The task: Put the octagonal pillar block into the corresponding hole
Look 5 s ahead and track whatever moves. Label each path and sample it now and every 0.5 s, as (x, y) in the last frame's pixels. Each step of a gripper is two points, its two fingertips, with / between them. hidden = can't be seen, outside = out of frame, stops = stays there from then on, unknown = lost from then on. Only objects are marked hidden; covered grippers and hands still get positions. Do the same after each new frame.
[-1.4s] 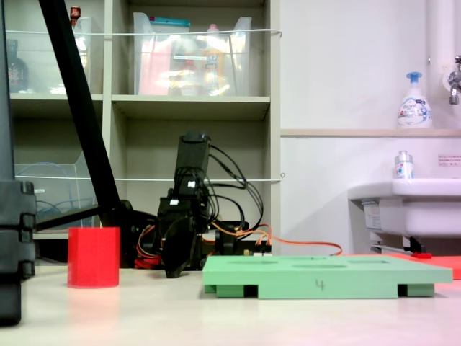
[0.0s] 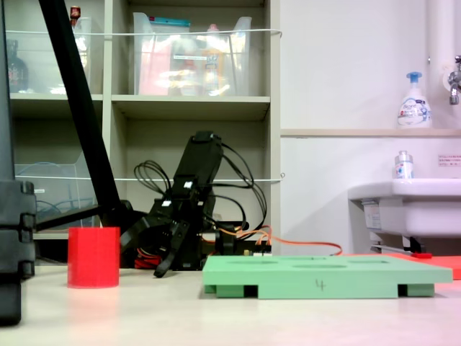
red octagonal pillar block: (94, 257) (94, 257) (94, 257) (94, 257) (96, 257) (98, 256) (106, 254) (133, 243) (193, 221) (219, 223) (240, 226)
black robot gripper: (120, 251)/(158, 275) (130, 265)/(174, 274) (105, 183)/(159, 214) (71, 216)/(140, 241) (69, 226)/(133, 247) (66, 236)/(125, 254) (76, 236)/(134, 253) (111, 224)/(166, 242) (171, 203)/(226, 213) (196, 207)/(251, 212) (215, 213)/(271, 213)

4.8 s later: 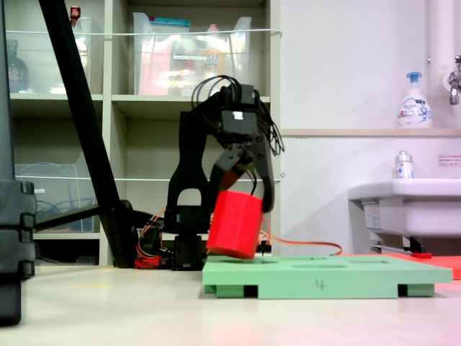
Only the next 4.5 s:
red octagonal pillar block: (235, 224) (248, 229) (254, 232) (255, 237) (256, 241) (254, 251) (253, 257) stops
black robot gripper: (211, 210)/(267, 211) (222, 217)/(279, 216) (229, 220)/(285, 218) (231, 223)/(287, 225) (232, 227)/(289, 231) (222, 210)/(290, 219) (184, 138)/(239, 171) (177, 204)/(195, 224) (184, 275)/(186, 277) (180, 275)/(181, 278)

